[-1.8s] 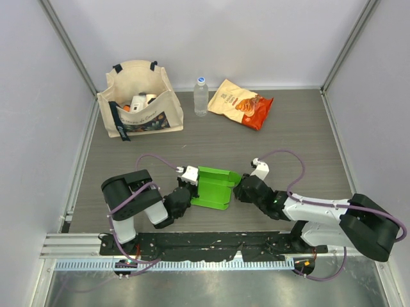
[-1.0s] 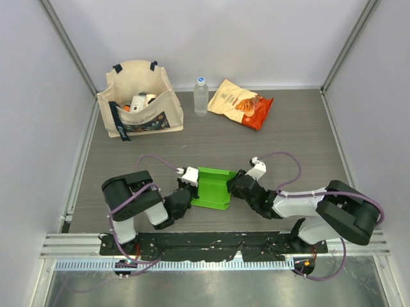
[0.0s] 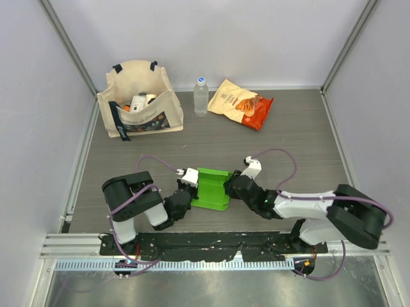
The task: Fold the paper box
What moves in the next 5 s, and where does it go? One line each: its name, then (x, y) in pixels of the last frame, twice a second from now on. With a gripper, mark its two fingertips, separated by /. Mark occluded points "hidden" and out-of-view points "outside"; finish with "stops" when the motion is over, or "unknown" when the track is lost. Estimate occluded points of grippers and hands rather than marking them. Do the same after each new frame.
robot's right gripper: (225, 184)/(229, 185) (246, 173)/(252, 174) (238, 180)/(244, 178) (237, 180)/(238, 180) (226, 185)/(226, 185) (224, 181)/(225, 181) (229, 181)/(235, 180) (246, 181)/(254, 181) (229, 182)/(237, 179) (226, 183)/(233, 179) (225, 177)/(231, 175)

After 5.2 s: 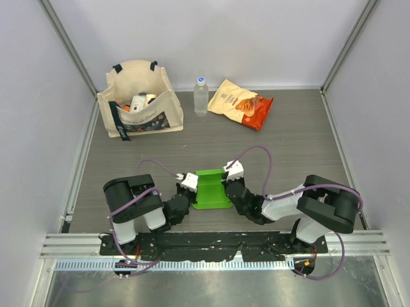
robot's left gripper: (196, 180)/(197, 180) (194, 179)/(195, 179) (196, 180)/(197, 180) (199, 181)/(200, 181) (197, 180)/(198, 181) (197, 180)/(198, 181) (196, 181)/(200, 182) (190, 181)/(202, 186) (190, 177)/(202, 181) (194, 169)/(202, 172) (199, 167)/(199, 167)
robot's right gripper: (226, 176)/(230, 175) (224, 175)/(224, 175) (229, 179)/(231, 179) (222, 187)/(241, 184) (225, 185)/(243, 180) (225, 189)/(235, 185) (229, 182)/(231, 181) (233, 178)/(233, 178) (232, 177)/(233, 177) (231, 177)/(232, 177) (228, 181)/(228, 181)

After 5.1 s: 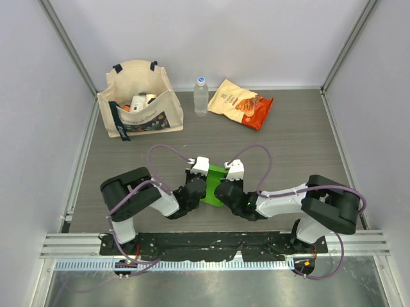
green paper box: (212, 185) (209, 186) (207, 187) (205, 188) (204, 187) (202, 185) stops
robot's left gripper: (199, 167)/(200, 167) (195, 169)/(200, 169) (189, 174)/(196, 177) (182, 178)/(189, 180) (188, 173)/(192, 175) (191, 165)/(191, 165) (191, 164)/(192, 164) (179, 173)/(191, 174) (164, 178)/(177, 178) (169, 174)/(180, 174) (167, 193)/(176, 191)
robot's right gripper: (227, 181)/(228, 181) (225, 179)/(226, 179) (222, 180)/(223, 180) (222, 181)/(222, 181) (221, 181)/(222, 181) (218, 178)/(219, 178) (218, 177)/(219, 177) (215, 178)/(216, 178) (209, 183)/(225, 179) (219, 196)/(232, 195) (214, 200)/(220, 202)

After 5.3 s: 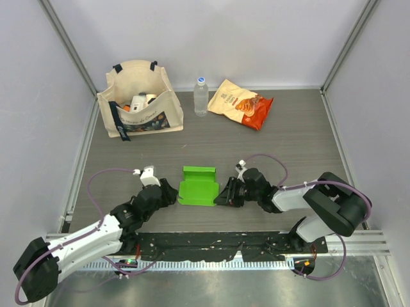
green paper box: (199, 186) (201, 182) (201, 180) (204, 178) (207, 174) (207, 165) (192, 150) (180, 155) (178, 164) (193, 164) (205, 177)
robot's left gripper: (168, 192)/(176, 190) (185, 184)/(198, 188) (204, 186)/(212, 202) (210, 187)/(215, 200) (212, 189)/(212, 190) (206, 169)/(207, 169) (188, 143)/(189, 143) (173, 143)/(173, 142) (173, 152)/(173, 151) (175, 165)/(182, 151) (164, 166)/(178, 157)
robot's right gripper: (215, 202)/(218, 203) (218, 197)/(218, 197) (221, 192)/(221, 192) (221, 192)/(222, 192) (222, 185)/(224, 188) (237, 159)/(252, 165) (231, 169)/(250, 166) (194, 180)/(211, 166) (187, 168)/(196, 161) (203, 167)/(203, 167) (219, 174)/(219, 174)

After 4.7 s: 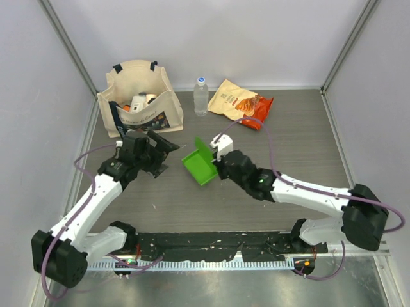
green paper box: (201, 162) (207, 185) (214, 178) (212, 181) (210, 184) (211, 187) (213, 184) (214, 182) stops
robot's left gripper: (167, 165)/(177, 146) (172, 166)/(183, 162) (187, 170)/(198, 171) (186, 169)/(197, 168) (188, 176)/(199, 175) (195, 190)/(204, 188) (187, 183)/(201, 182) (183, 167)/(198, 169) (191, 163)/(204, 167) (198, 165)/(206, 169) (197, 170)/(202, 172)
robot's right gripper: (214, 162)/(215, 162) (219, 179)/(219, 178) (228, 174)/(234, 167) (228, 177)/(237, 171) (225, 180)/(235, 174) (222, 182)/(231, 177) (222, 171)/(234, 165) (231, 180)/(240, 176) (236, 181)/(241, 179) (233, 179)/(237, 177) (234, 179)/(235, 178)

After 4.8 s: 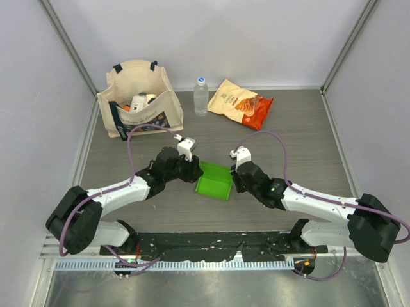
green paper box: (215, 180) (214, 176) (211, 177) (209, 179) (212, 175) (214, 172) (213, 168) (212, 167) (211, 172) (209, 177) (209, 176)
robot's left gripper: (196, 169)/(203, 172) (192, 168)/(204, 173) (192, 161)/(202, 167) (196, 165)/(200, 167) (197, 168)/(198, 168) (199, 167)/(200, 167) (198, 165)/(200, 165) (175, 153)/(191, 155) (189, 155)/(200, 159) (190, 163)/(197, 166) (195, 165)/(196, 166)
robot's right gripper: (234, 179)/(235, 178) (233, 178)/(234, 177) (229, 181)/(229, 180) (228, 181)/(228, 181) (230, 176)/(231, 175) (231, 168)/(232, 168) (233, 166)/(233, 166) (229, 170)/(230, 170) stops

